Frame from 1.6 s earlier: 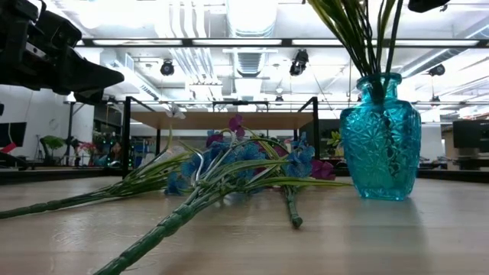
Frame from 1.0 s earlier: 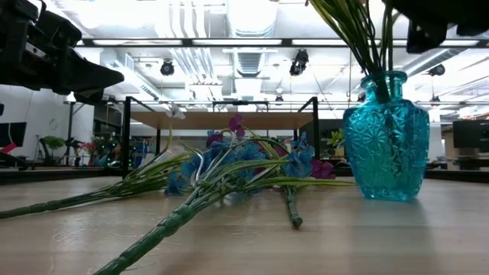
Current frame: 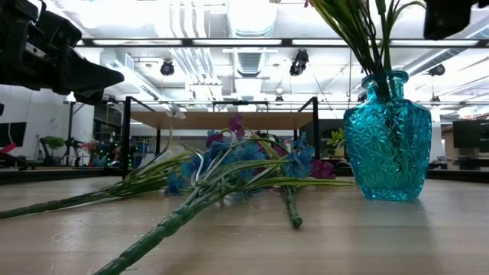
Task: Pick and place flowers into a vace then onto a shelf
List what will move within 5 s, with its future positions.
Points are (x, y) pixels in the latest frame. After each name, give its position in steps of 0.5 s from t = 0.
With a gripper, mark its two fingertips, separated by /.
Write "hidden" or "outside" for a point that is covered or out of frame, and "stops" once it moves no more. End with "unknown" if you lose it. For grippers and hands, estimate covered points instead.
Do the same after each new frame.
robot's left gripper: (120, 82)/(120, 82) (120, 82)/(120, 82) (120, 82)/(120, 82) (120, 82)/(120, 82) (120, 82)/(120, 82) (120, 82)/(120, 82) (125, 72)/(119, 67) (135, 49)/(130, 36) (155, 76)/(157, 62) (153, 82)/(164, 70) (149, 99)/(169, 90)
robot's right gripper: outside outside/(473, 7) (480, 61)/(458, 71) (413, 91)/(412, 91) (393, 63)/(393, 63) (386, 58)/(386, 58) (382, 63)/(382, 63) (382, 63)/(382, 63) (382, 61)/(382, 61) (381, 48)/(381, 48) (381, 46)/(381, 46)

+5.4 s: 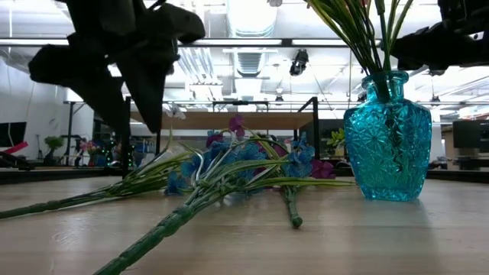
white flower bunch: (131, 181) (131, 181) (131, 181) (134, 174) (142, 128) (139, 57) hidden hidden hidden hidden hidden
robot's left gripper: (133, 135)/(157, 129) (118, 173)/(142, 174) (108, 195)/(131, 199) (115, 194)/(120, 195) (122, 125)/(123, 125) (145, 42)/(146, 42) outside outside outside outside outside

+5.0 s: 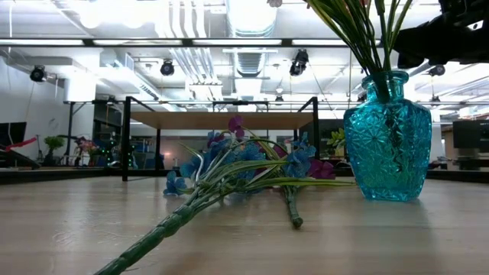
robot's left gripper: outside outside outside outside outside outside outside outside outside outside (204, 17)/(212, 8)

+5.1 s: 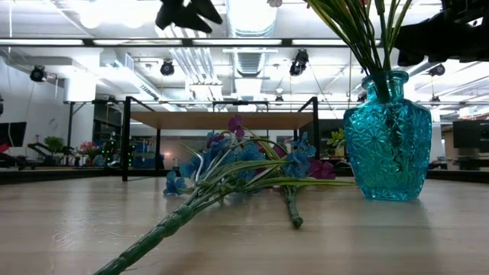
robot's left gripper: (208, 26)/(216, 19) (214, 59)/(223, 56) (220, 76)/(230, 72) (203, 89)/(214, 84) (214, 95)/(227, 86) (218, 96)/(232, 79) (208, 123)/(221, 104) (211, 138)/(221, 119) (212, 151)/(215, 135) (211, 161)/(211, 146) (211, 162)/(210, 150)

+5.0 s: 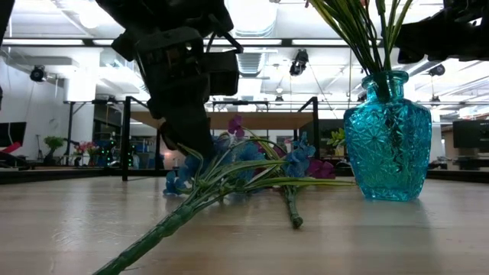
blue flower bunch: (215, 187) (207, 187) (180, 181) (153, 168) (142, 158) (132, 147) (136, 167) stops
purple flower bunch: (280, 171) (280, 171) (282, 172) (274, 173) (253, 174) (232, 175) (228, 176) stops
robot's left gripper: (211, 162)/(210, 150) (202, 162)/(202, 161) (176, 156)/(176, 156) (144, 126)/(144, 126) (124, 116)/(124, 116) (130, 106)/(130, 106) (134, 104)/(135, 102) (115, 122)/(121, 120) (88, 162)/(96, 159) (81, 180)/(87, 175) (76, 181)/(78, 180)

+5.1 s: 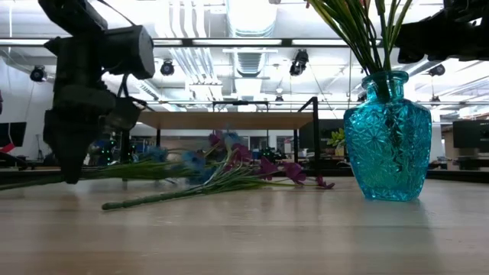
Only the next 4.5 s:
blue flower bunch: (138, 166) (166, 103) (182, 40) (163, 9) hidden hidden hidden hidden hidden (54, 3)
robot's left gripper: (79, 177)/(80, 177) (105, 113)/(105, 113) (144, 40)/(144, 40) (166, 10)/(166, 10) outside outside outside outside outside outside

